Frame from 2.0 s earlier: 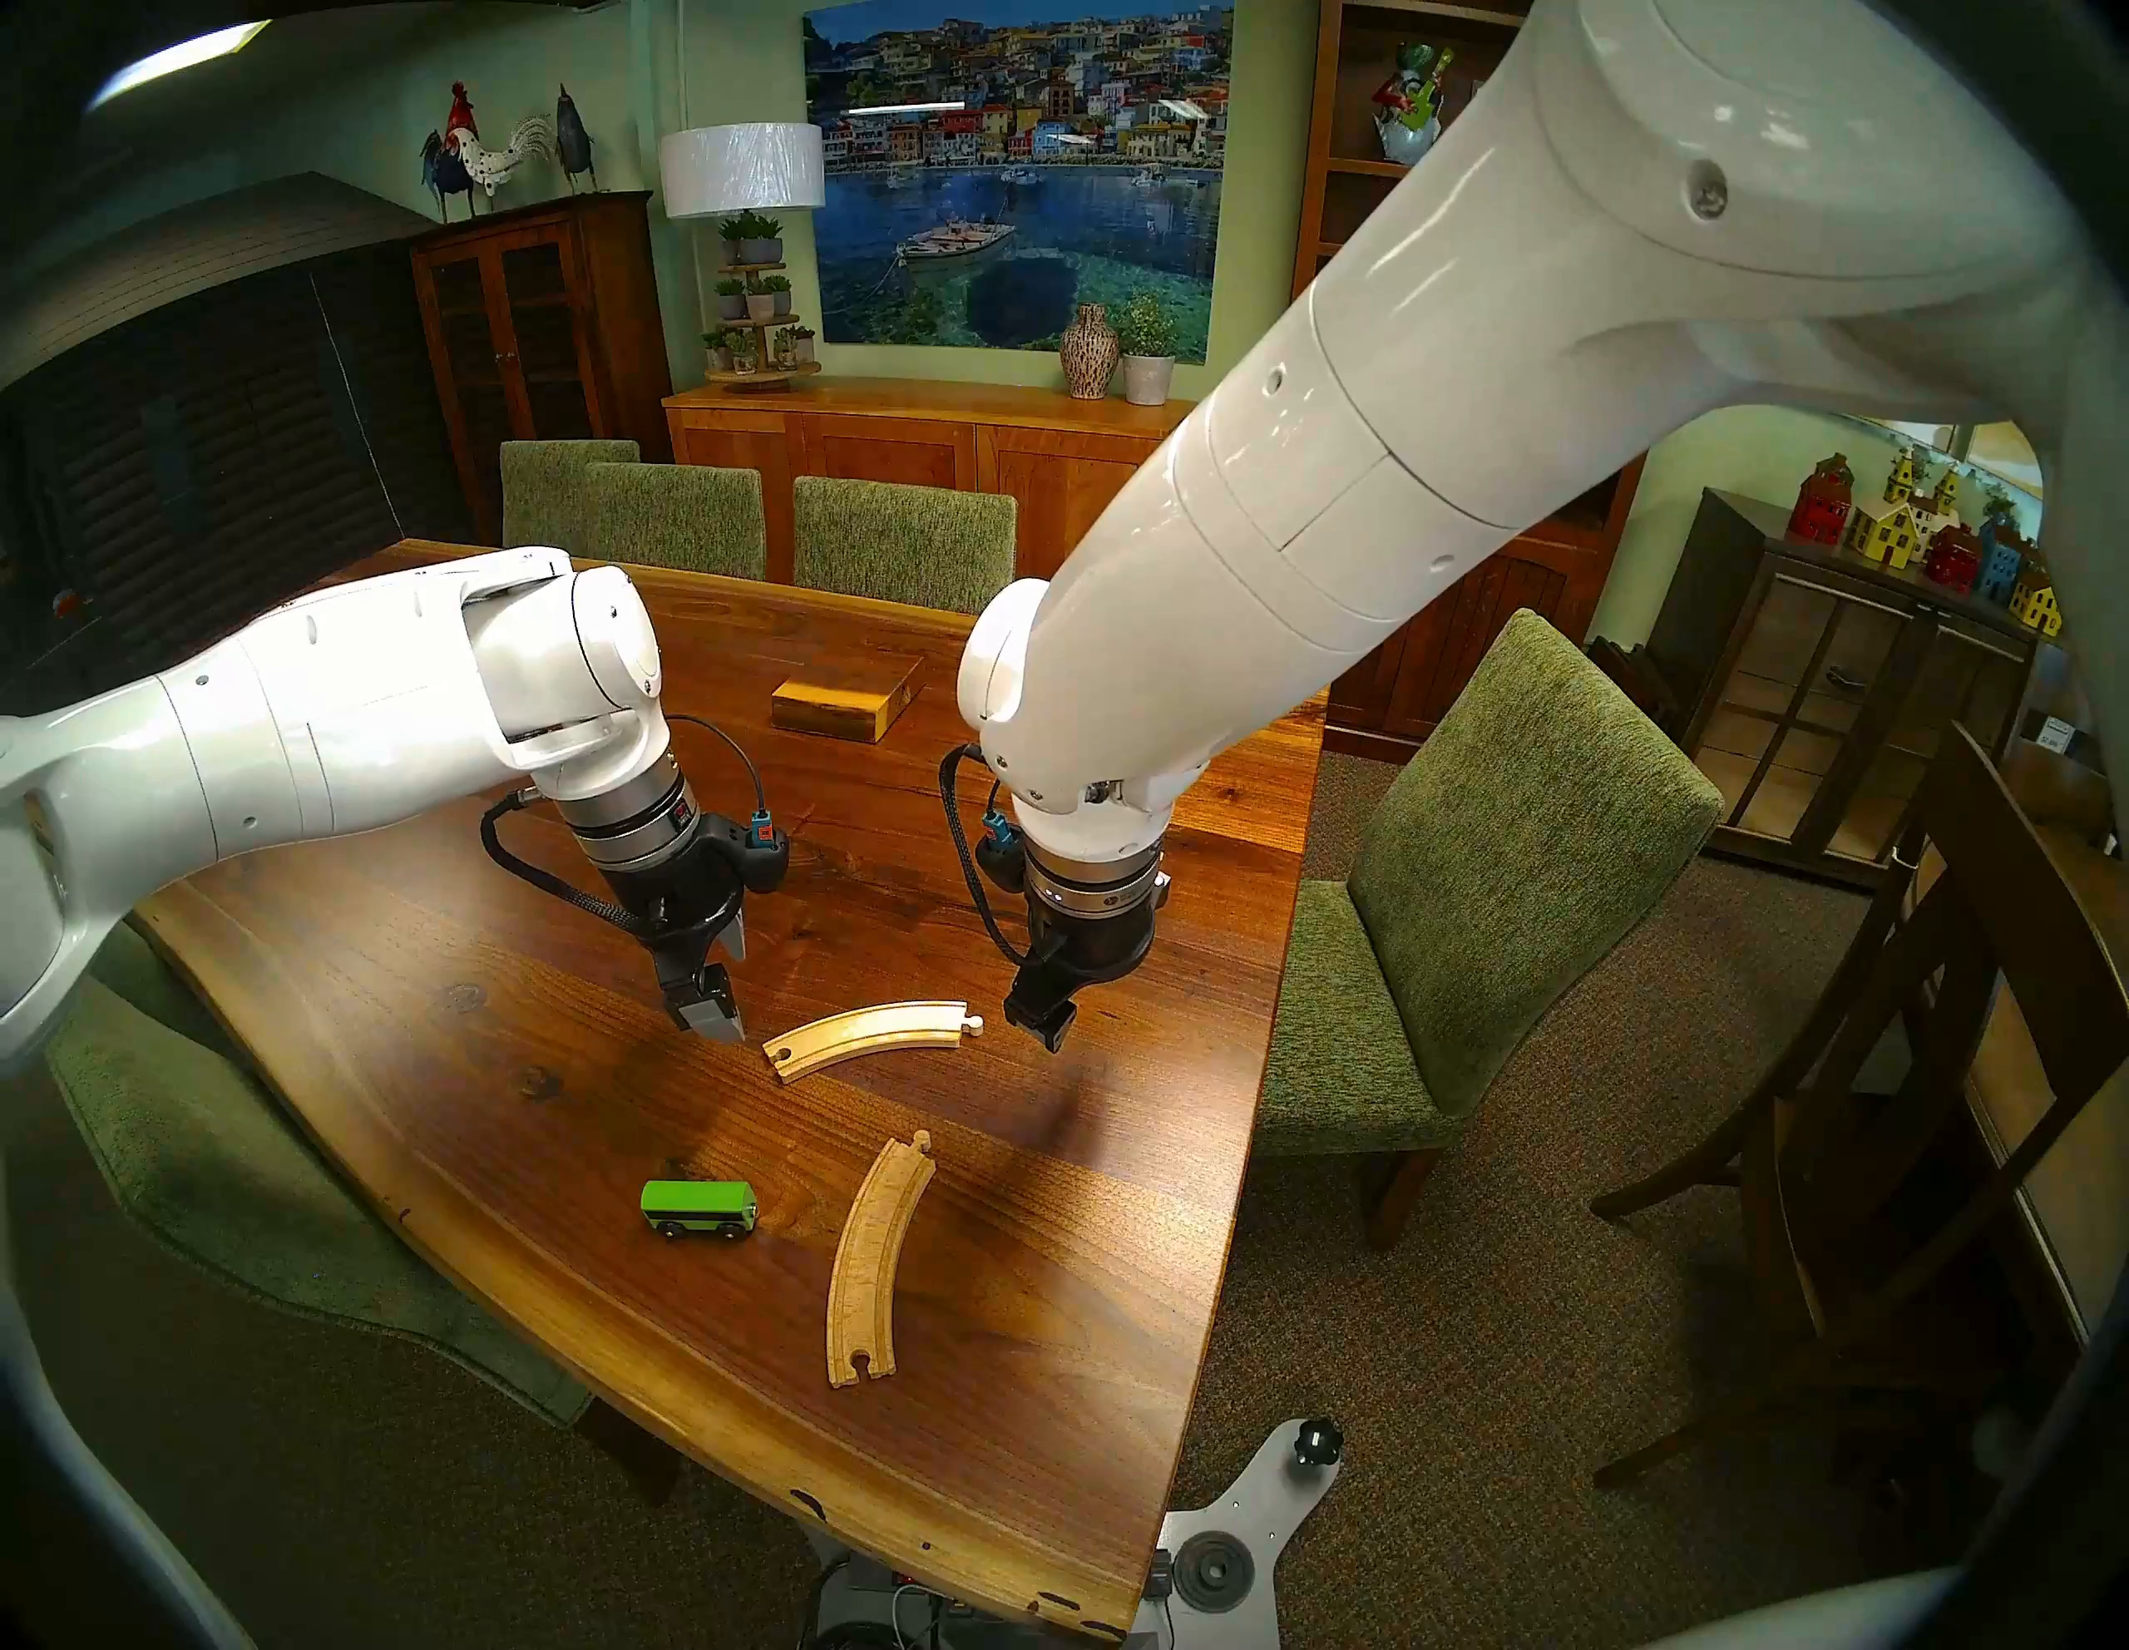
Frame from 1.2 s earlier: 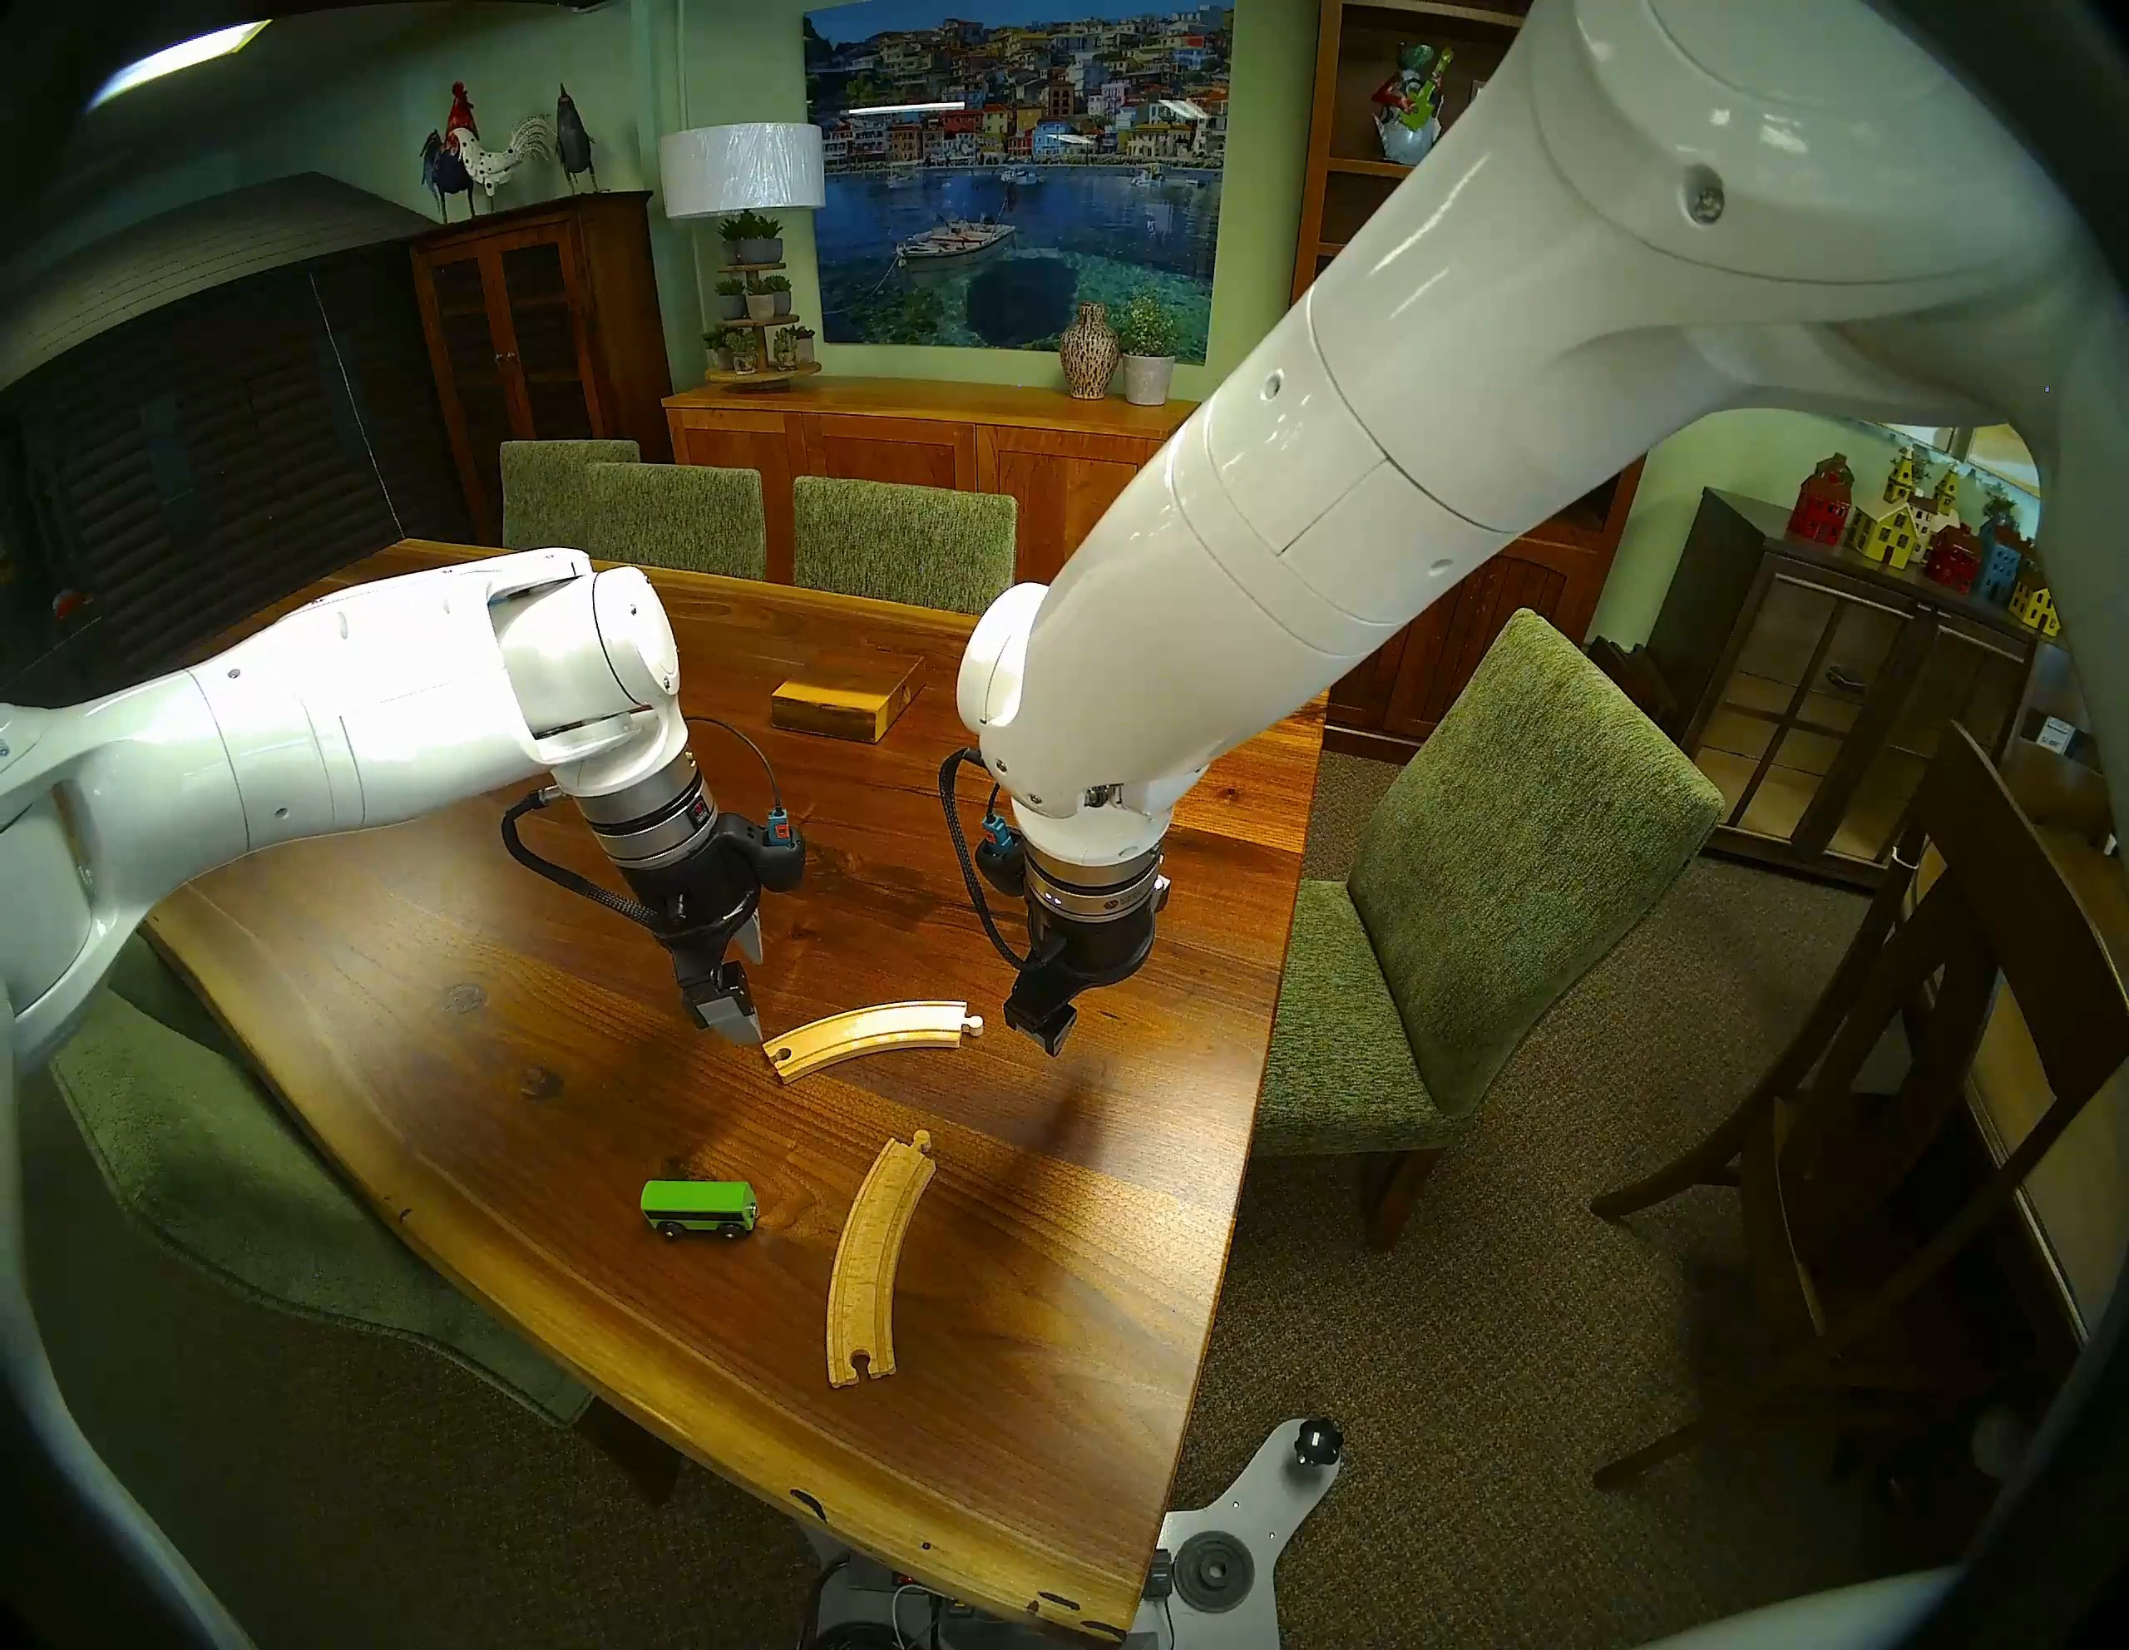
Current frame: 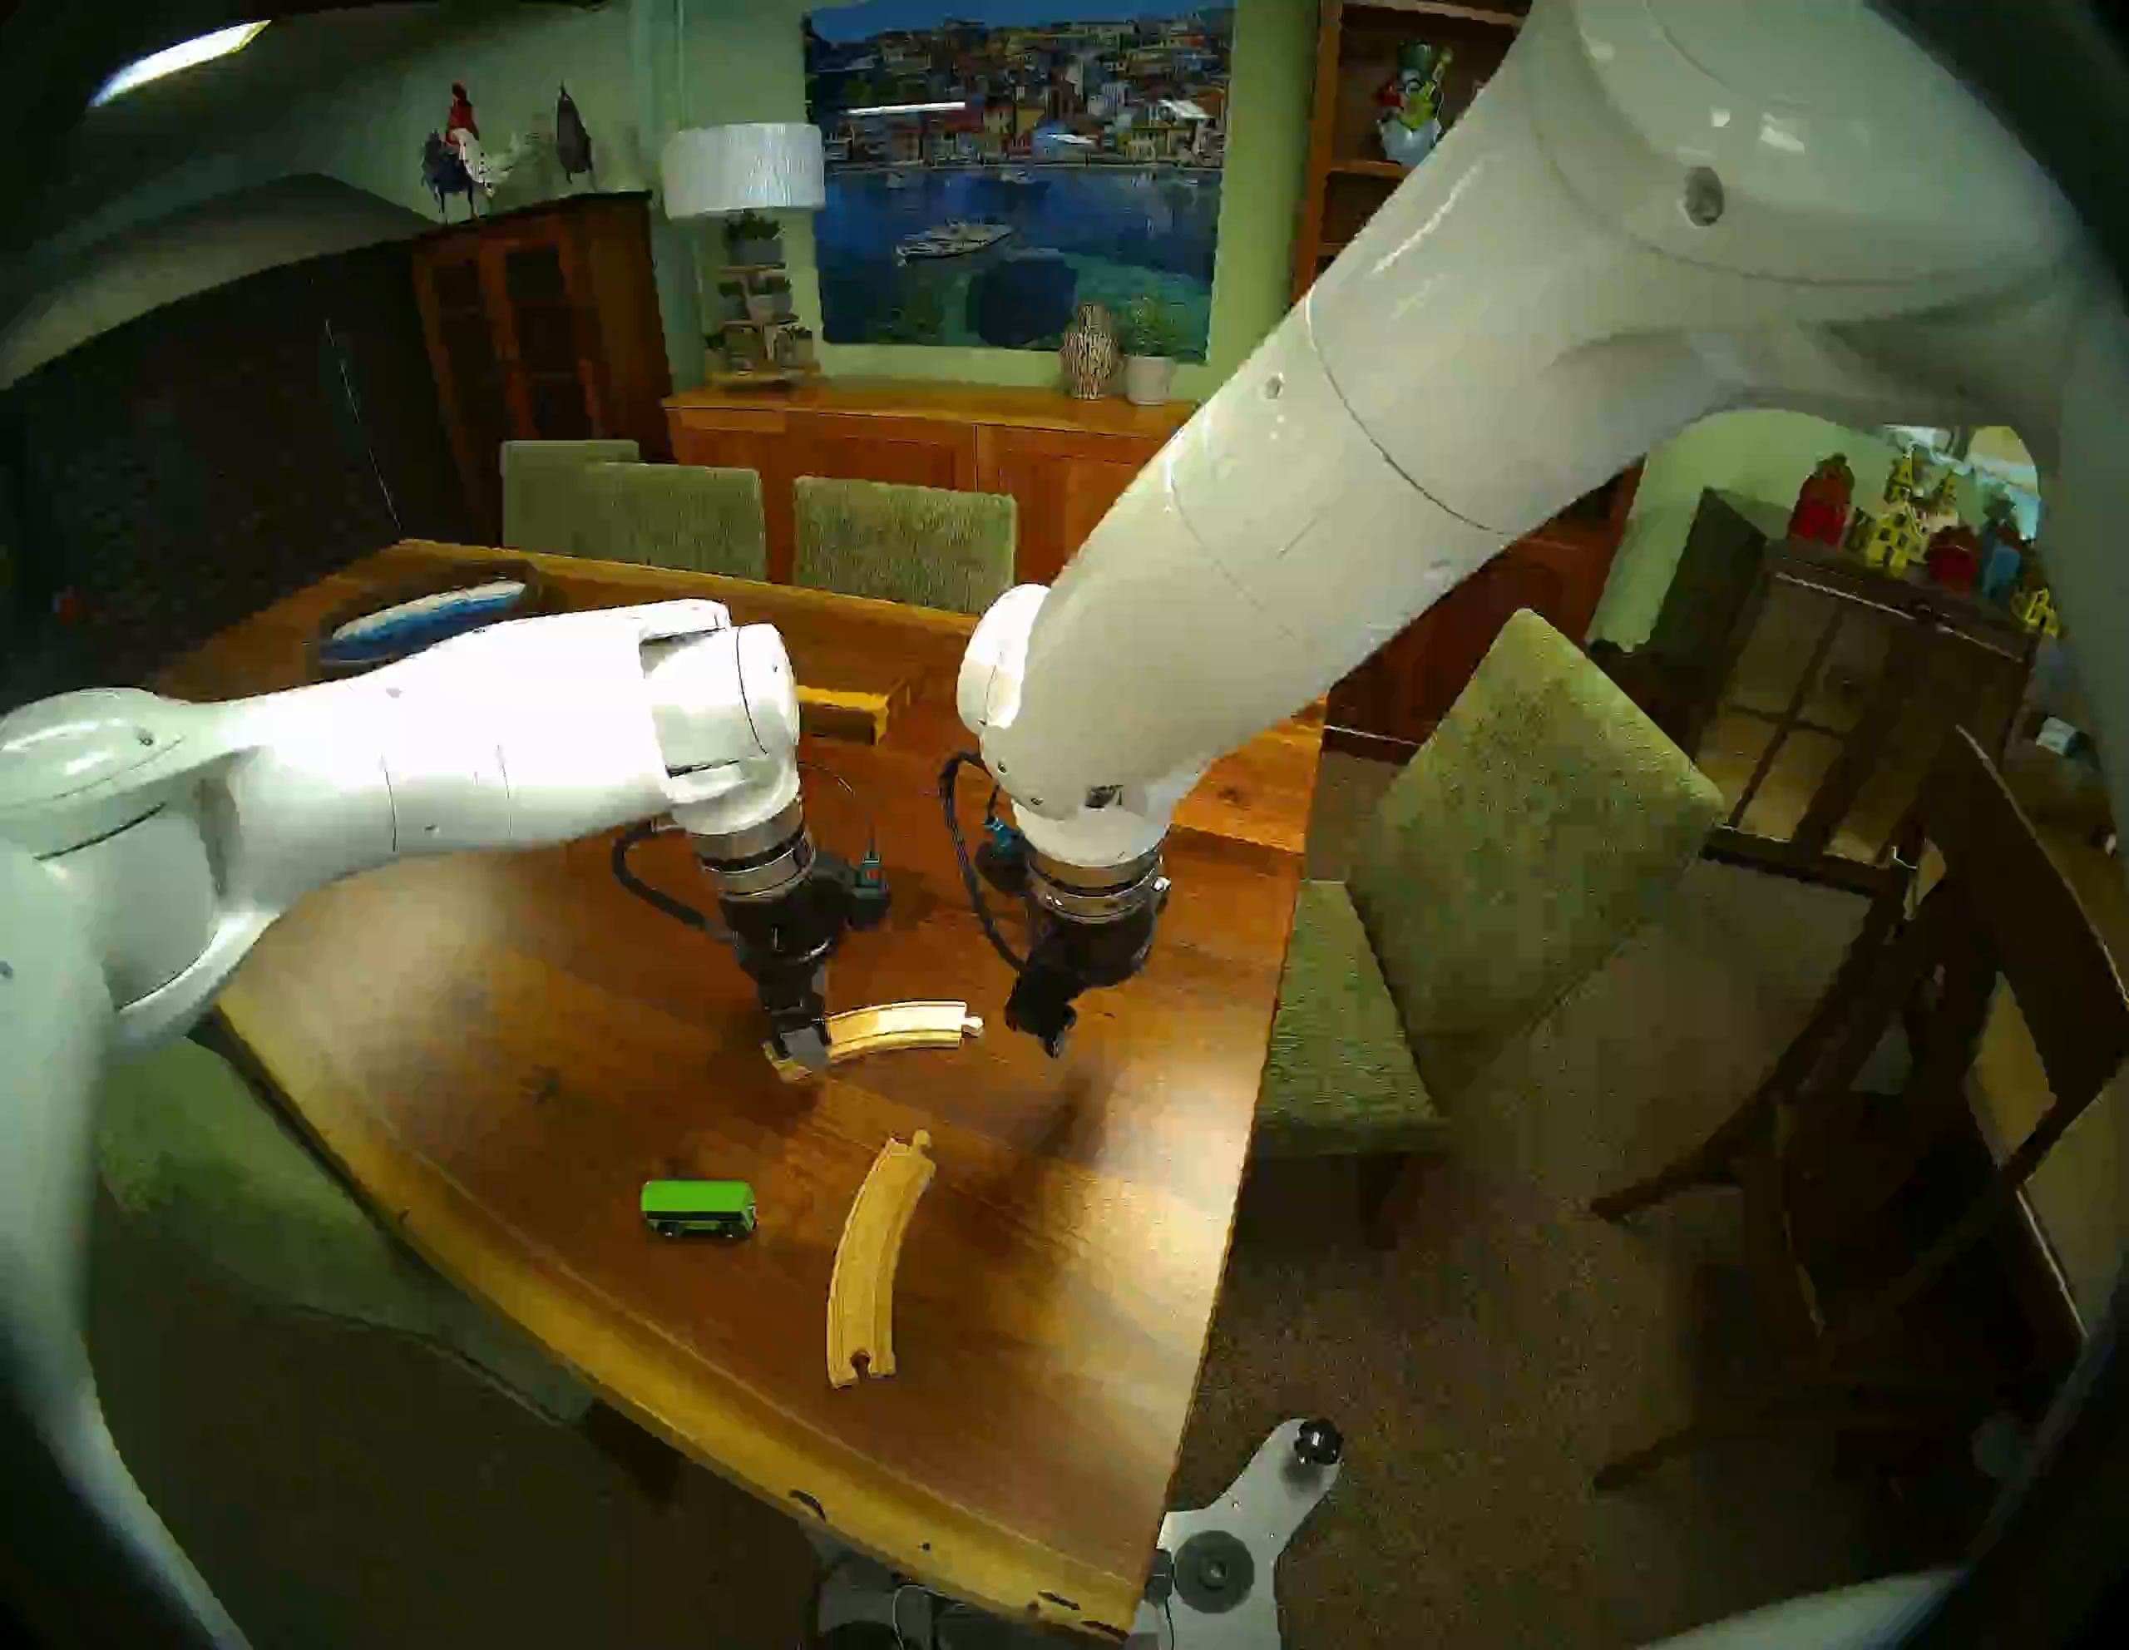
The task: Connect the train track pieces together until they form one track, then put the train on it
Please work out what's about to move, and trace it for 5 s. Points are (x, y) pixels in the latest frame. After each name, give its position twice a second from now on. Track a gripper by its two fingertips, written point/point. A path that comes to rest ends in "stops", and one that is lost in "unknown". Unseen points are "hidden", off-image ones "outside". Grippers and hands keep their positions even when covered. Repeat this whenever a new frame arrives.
robot's left gripper: (815, 960)/(815, 1033) (813, 977)/(810, 1051) (799, 973)/(799, 1047) (796, 994)/(795, 1019) (786, 995)/(785, 1014) stops
robot's right gripper: (1121, 935)/(1058, 1018) (1121, 936)/(1058, 1018) (1121, 936)/(1058, 1018) (1121, 936)/(1058, 1019) (1121, 936)/(1058, 1019) (1121, 936)/(1058, 1019) (1121, 936)/(1058, 1019) (1100, 988)/(1034, 1079) (1037, 1036)/(993, 1155) (967, 1055)/(958, 1179) (916, 1082)/(933, 1198)

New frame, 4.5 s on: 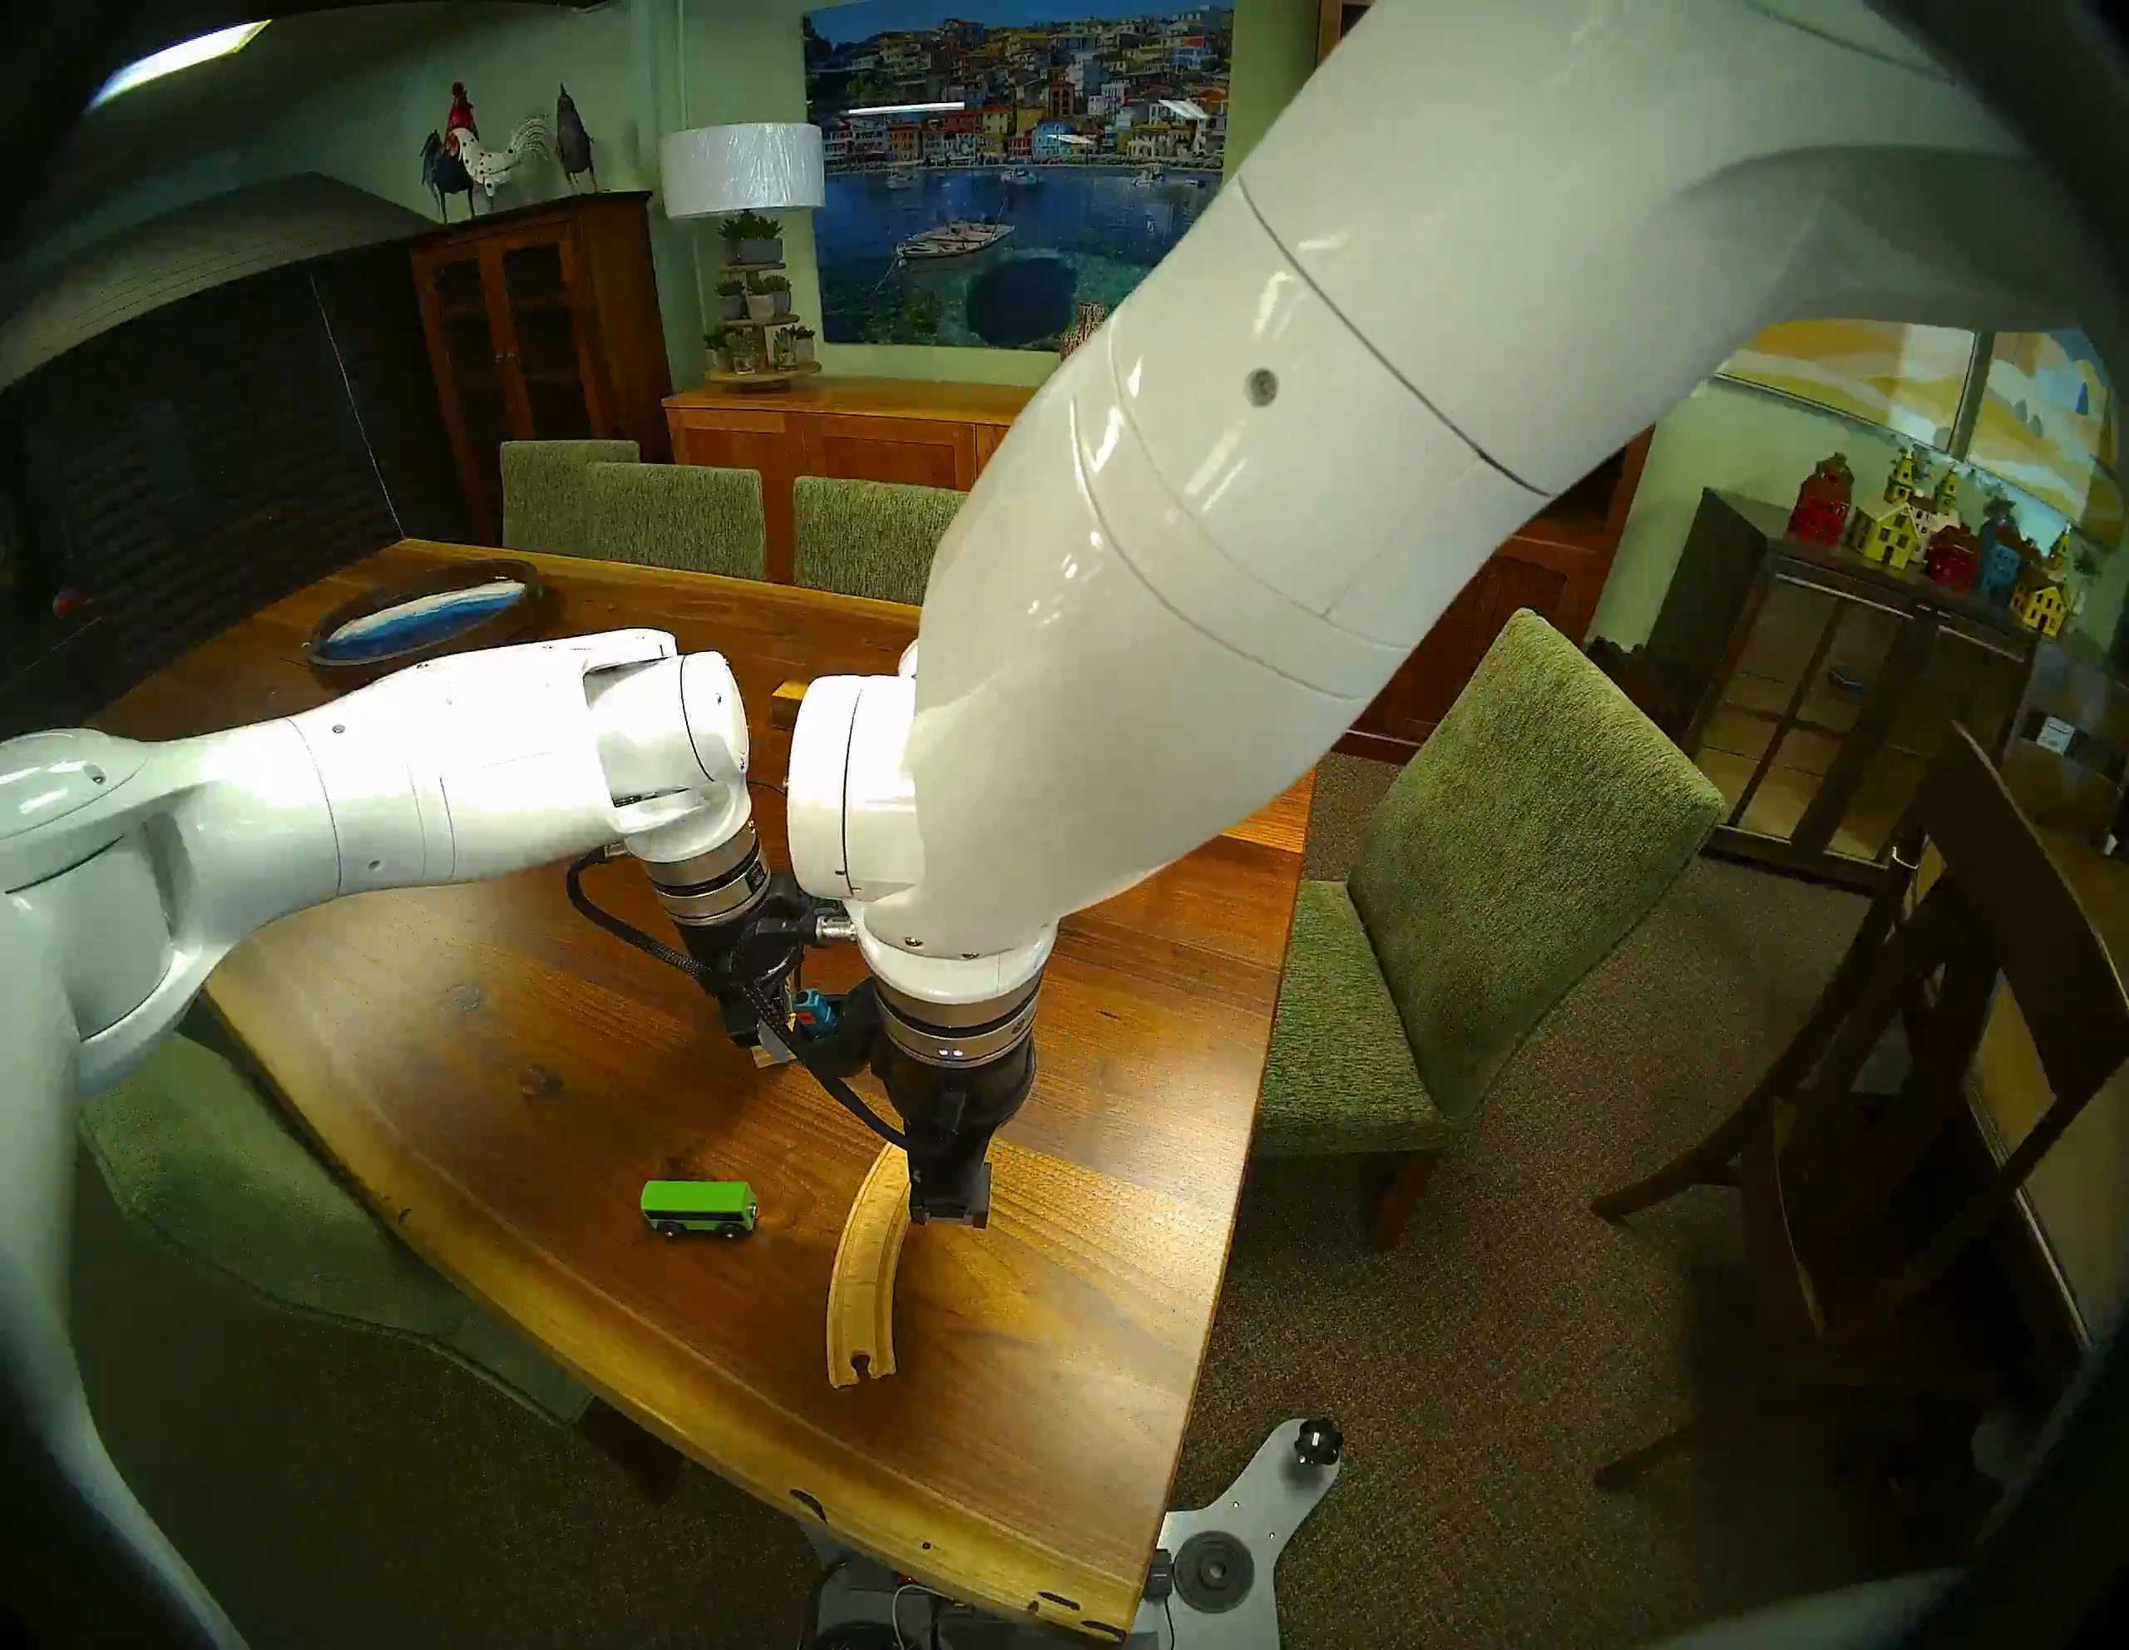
curved wooden track piece: (868, 1257) (868, 1257) (868, 1257) (868, 1257) (868, 1257) (866, 1257) (856, 1253) (850, 1249) (870, 1246) (914, 1181) (958, 1097)
robot's right gripper: (967, 1055)/(958, 1179) (916, 1082)/(933, 1198) (872, 1107)/(916, 1217) (865, 1099)/(916, 1199) (855, 1116)/(913, 1209) (866, 1126)/(929, 1214) (864, 1126)/(931, 1210) (879, 1143)/(913, 1186) (909, 1173)/(924, 1192) (967, 1099)/(975, 1119) (1036, 1039)/(1033, 1058)

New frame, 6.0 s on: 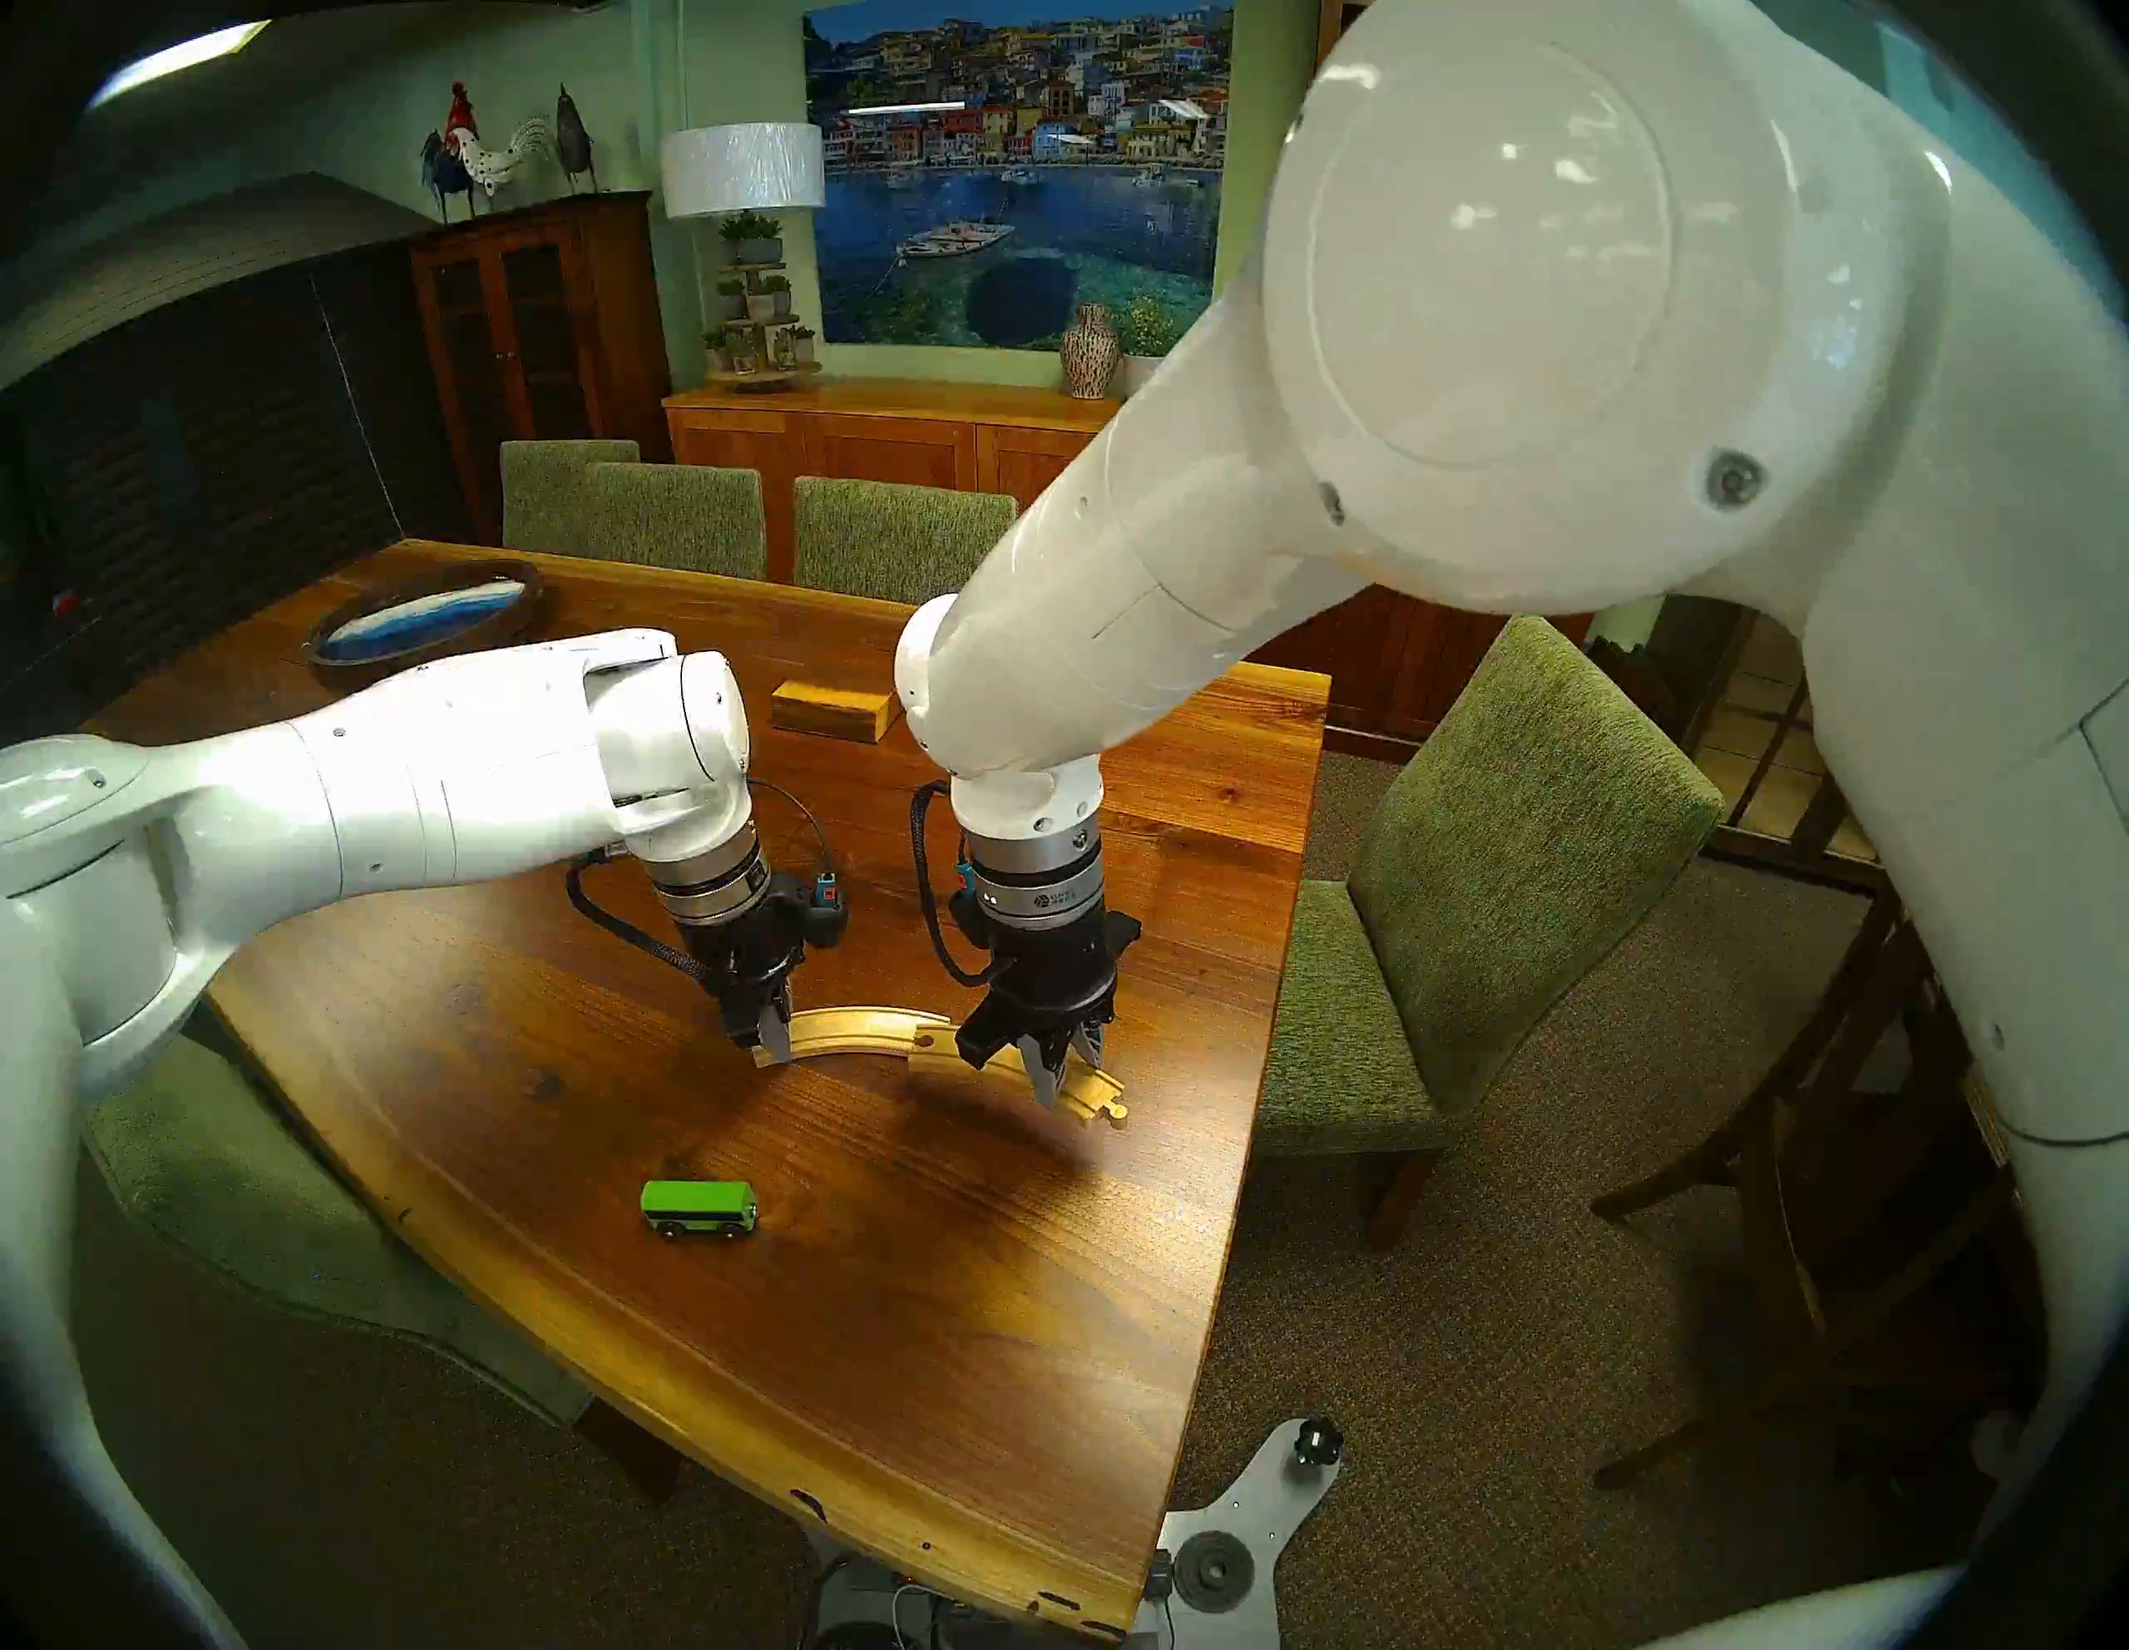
robot's right gripper: (1070, 1044)/(1056, 1056) (1106, 1067)/(1090, 1079) (1103, 1047)/(1088, 1060) (1090, 1046)/(1075, 1059) (1090, 1039)/(1076, 1052) (1087, 1038)/(1072, 1051) (1092, 1049)/(1077, 1061) (1091, 1071)/(1075, 1081) (1086, 1063)/(1070, 1073) (1078, 1074)/(1062, 1084) (1073, 1079)/(1057, 1088)

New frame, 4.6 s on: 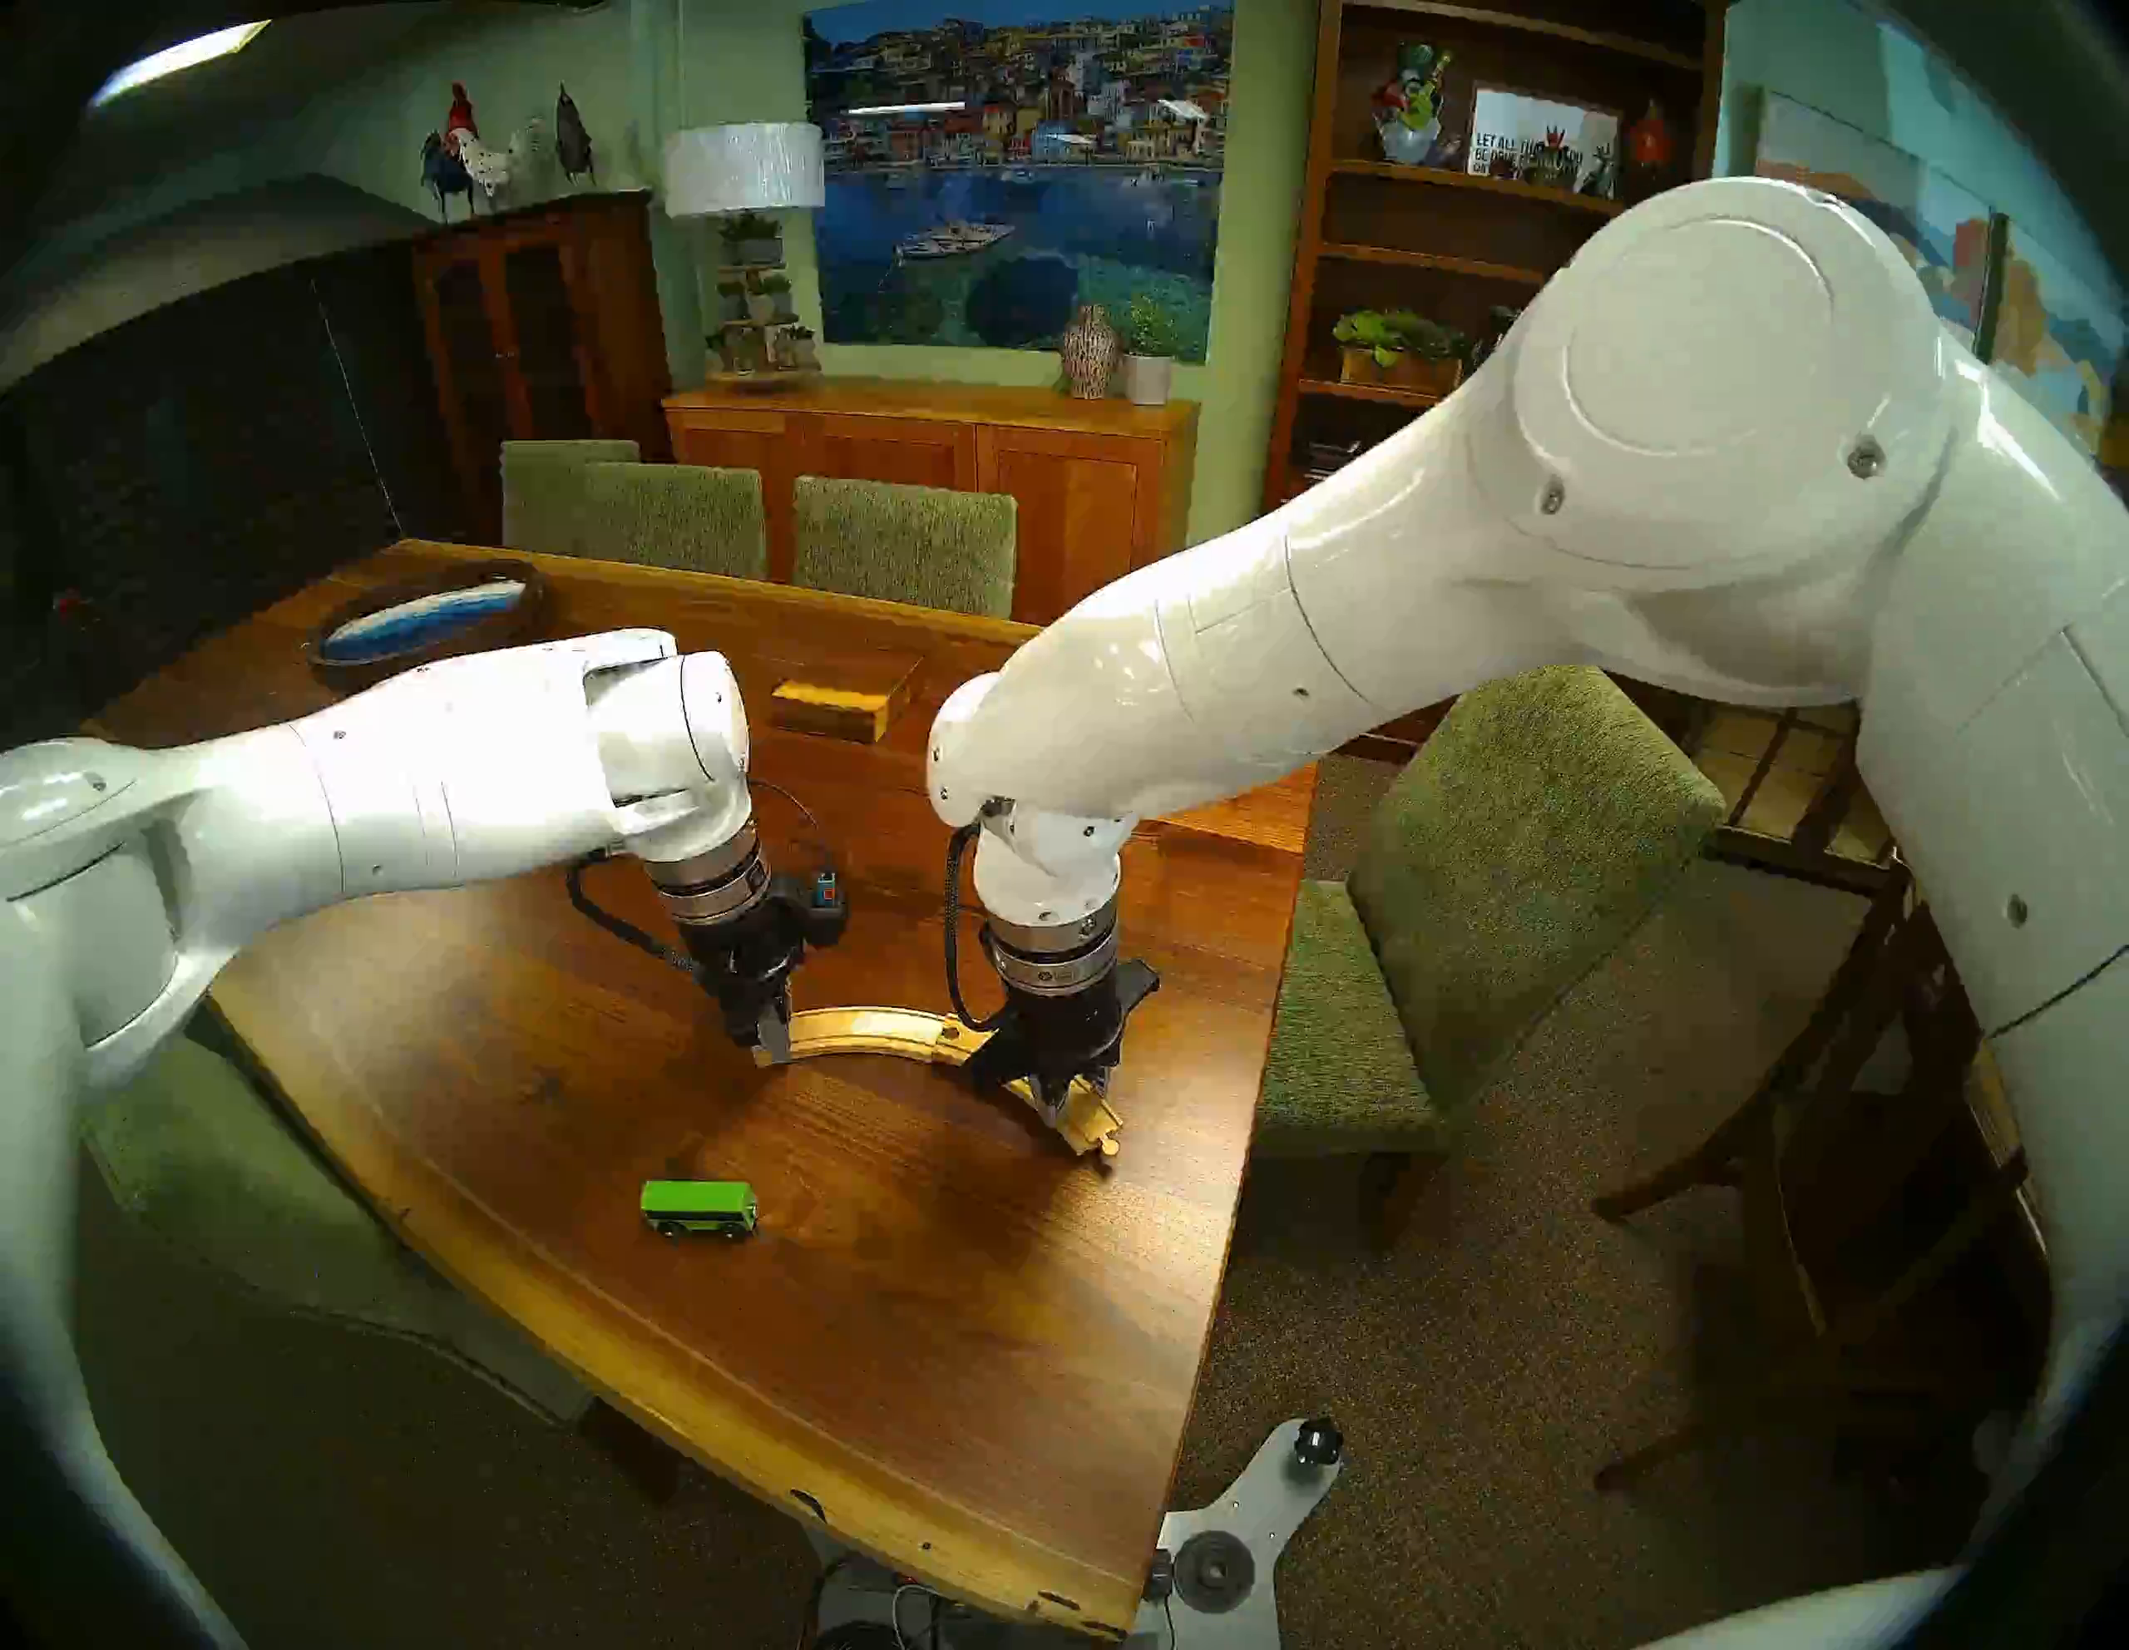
robot's right gripper: (1077, 1076)/(1061, 1086) (1073, 1078)/(1057, 1087) (1082, 1069)/(1051, 1088) (1115, 1052)/(1025, 1104) (1113, 1036)/(1024, 1096) (1083, 1002)/(1009, 1076) (1061, 965)/(998, 1040) (1045, 984)/(987, 1057) (1037, 1006)/(988, 1082) (1037, 1022)/(988, 1099) (1047, 1042)/(996, 1122)

